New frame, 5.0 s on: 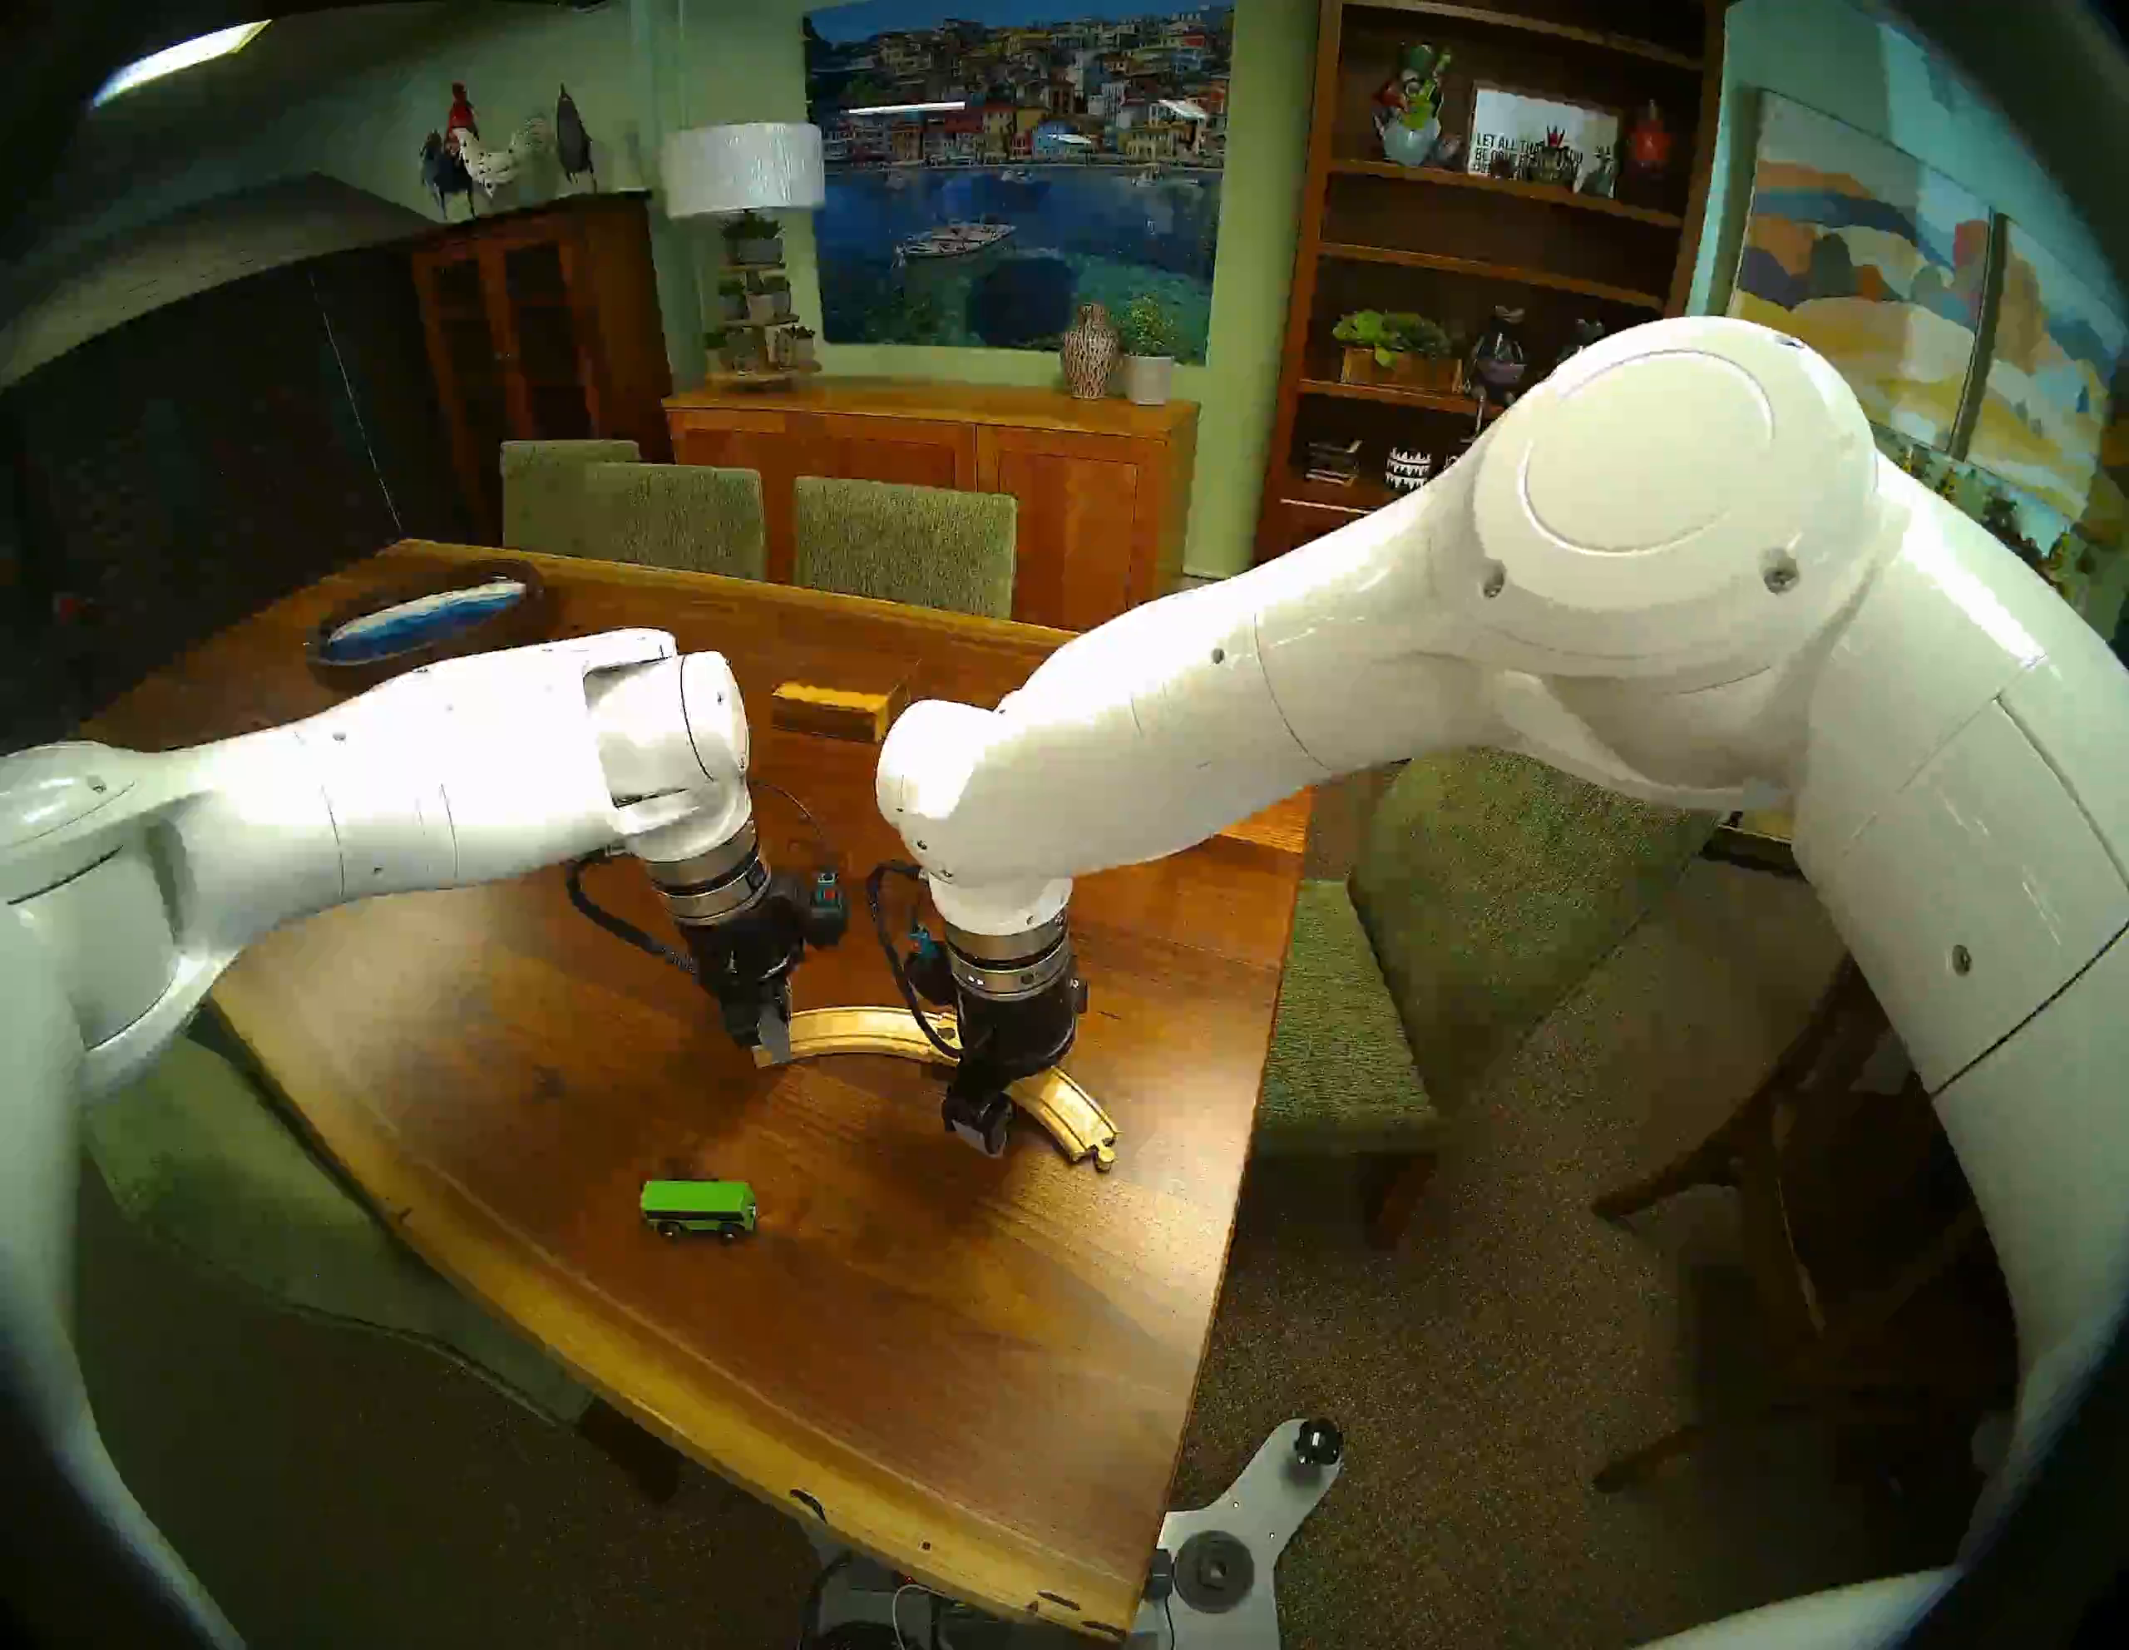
robot's right gripper: (1047, 1042)/(996, 1122) (1050, 1039)/(996, 1120) (1039, 1057)/(1020, 1082) (1054, 1067)/(1038, 1086) (1056, 1039)/(1040, 1057) (1039, 1052)/(1024, 1070) (1033, 1048)/(1018, 1066) (1044, 1050)/(1030, 1068) (1041, 1057)/(1028, 1072) (1038, 1057)/(1026, 1072) (1050, 1034)/(992, 1105)

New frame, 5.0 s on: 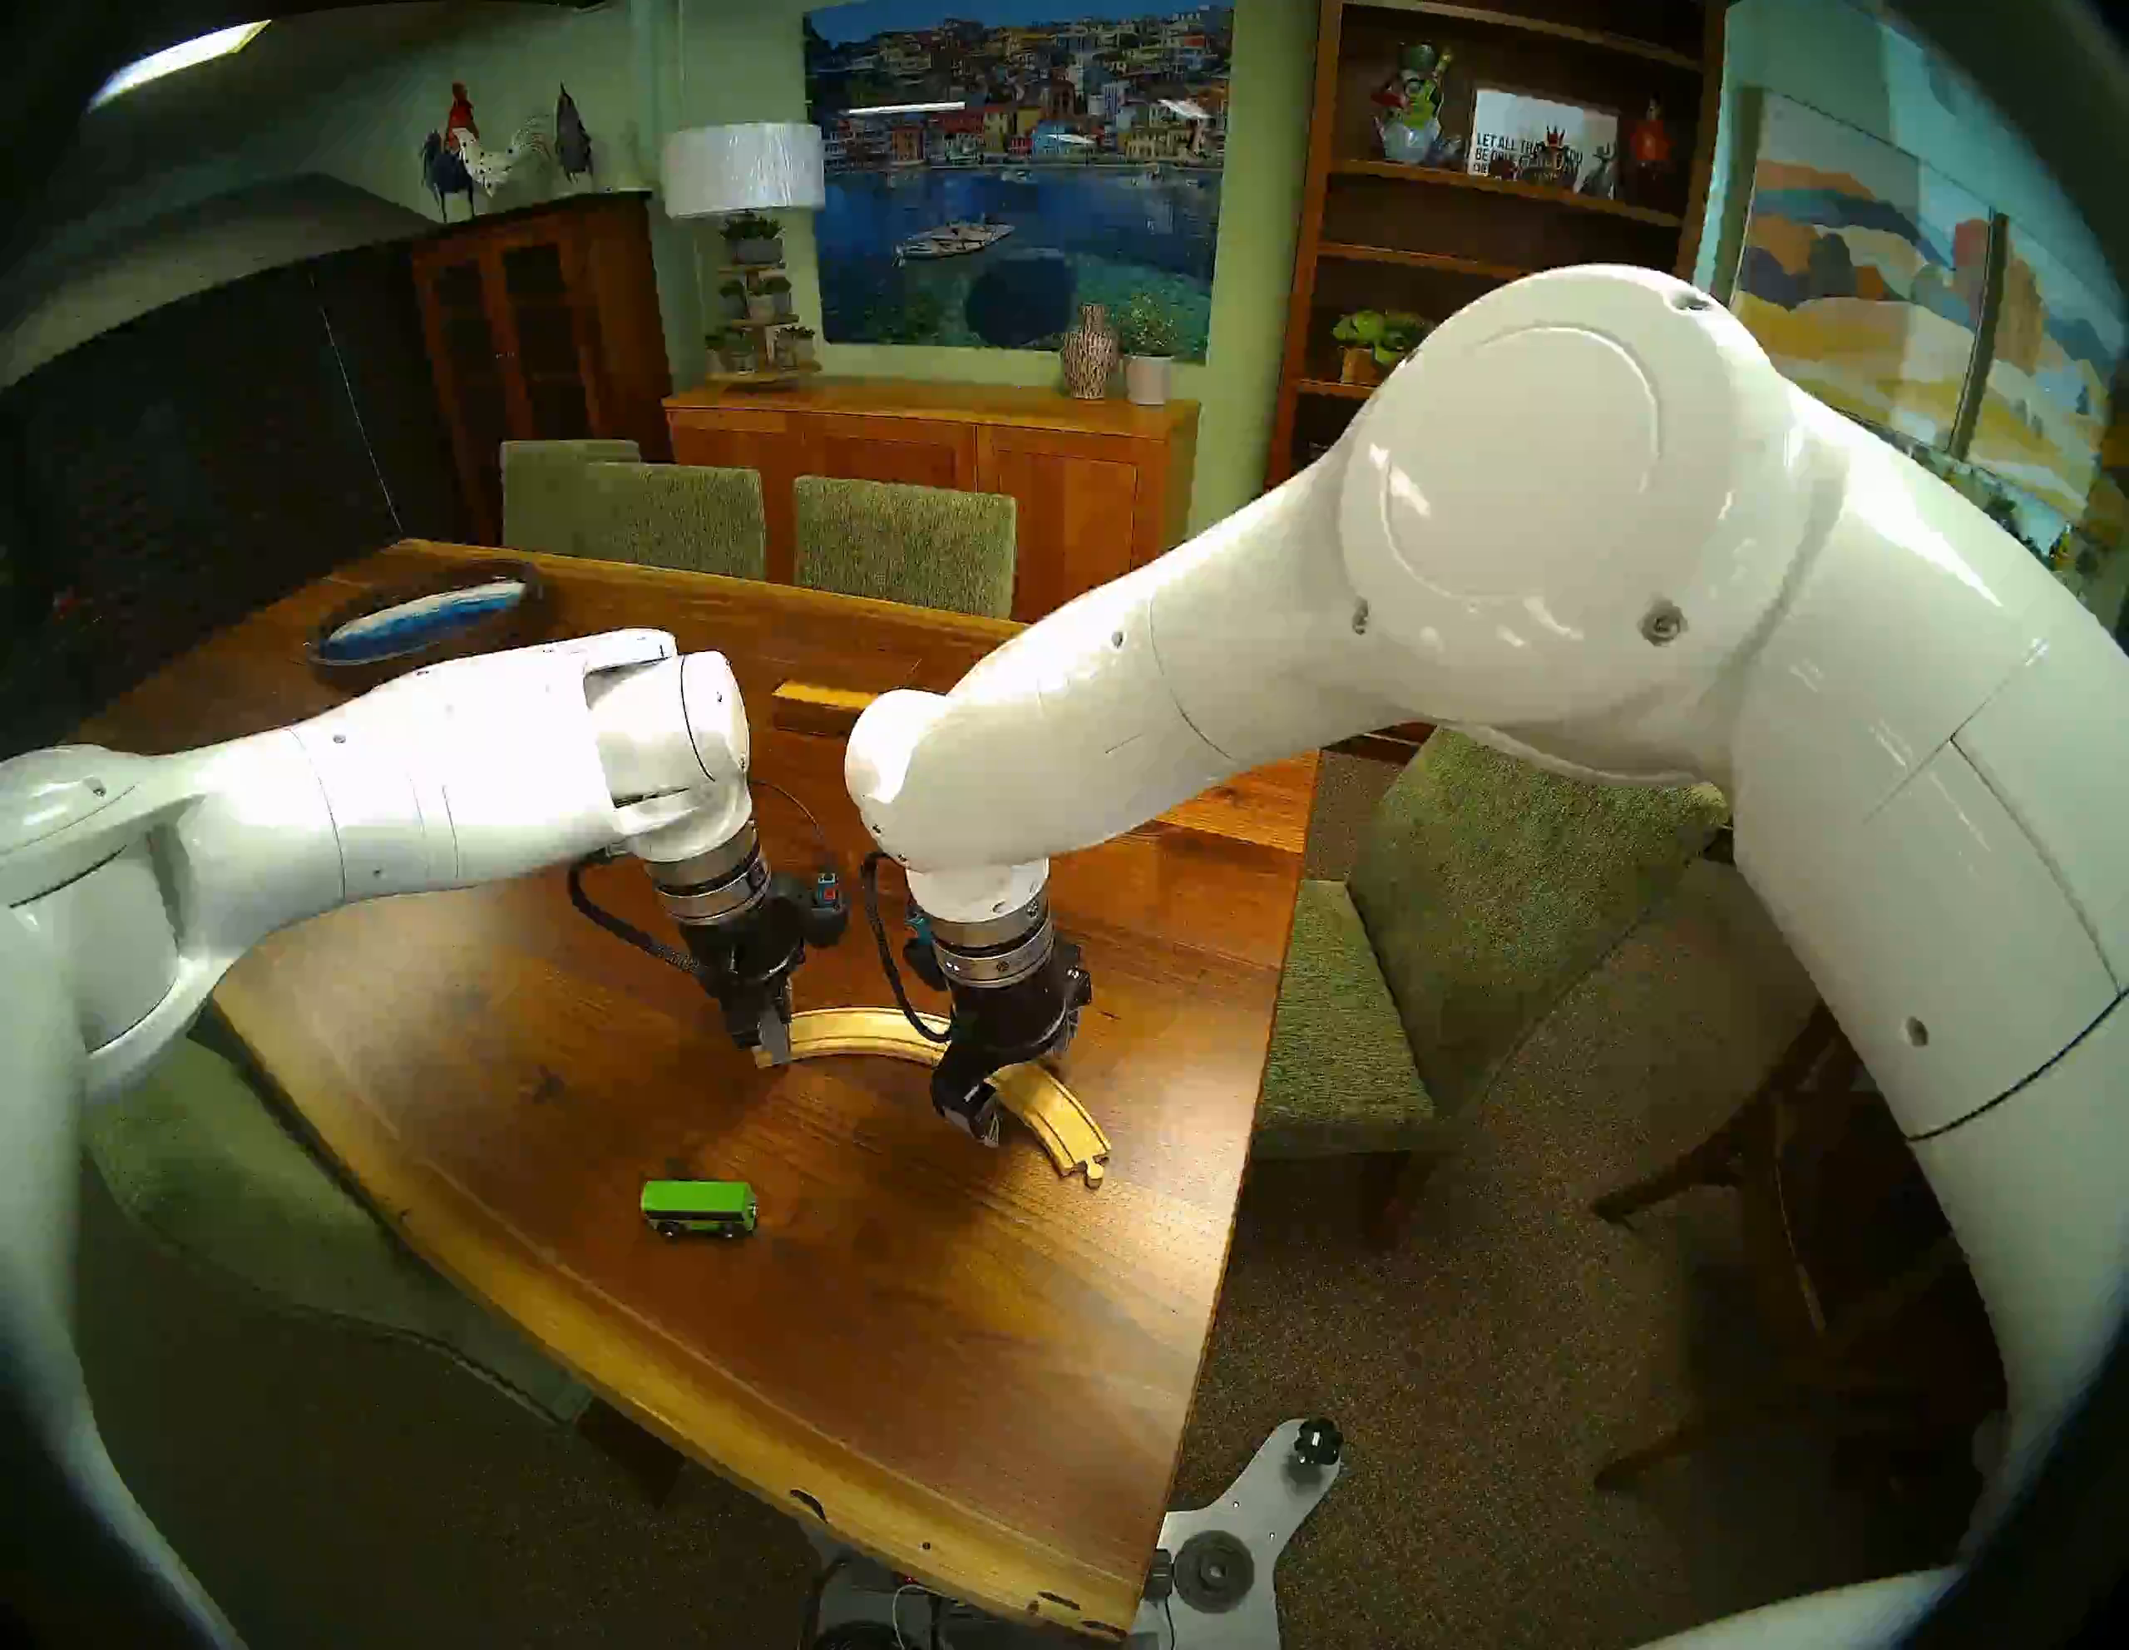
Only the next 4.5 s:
robot's left gripper: (778, 1001)/(777, 1020) (778, 1001)/(777, 1020) (778, 1001)/(778, 1020) (778, 1007)/(778, 1025) (775, 989)/(775, 1042) (784, 980)/(782, 1055) (772, 957)/(769, 1032) (739, 928)/(731, 1008) (699, 933)/(675, 1023) (664, 1014)/(623, 1119)
robot's right gripper: (1050, 1034)/(992, 1105) (1066, 1022)/(1005, 1102) (1062, 1015)/(1001, 1104) (1074, 1007)/(1010, 1099) (1072, 989)/(1004, 1079) stops

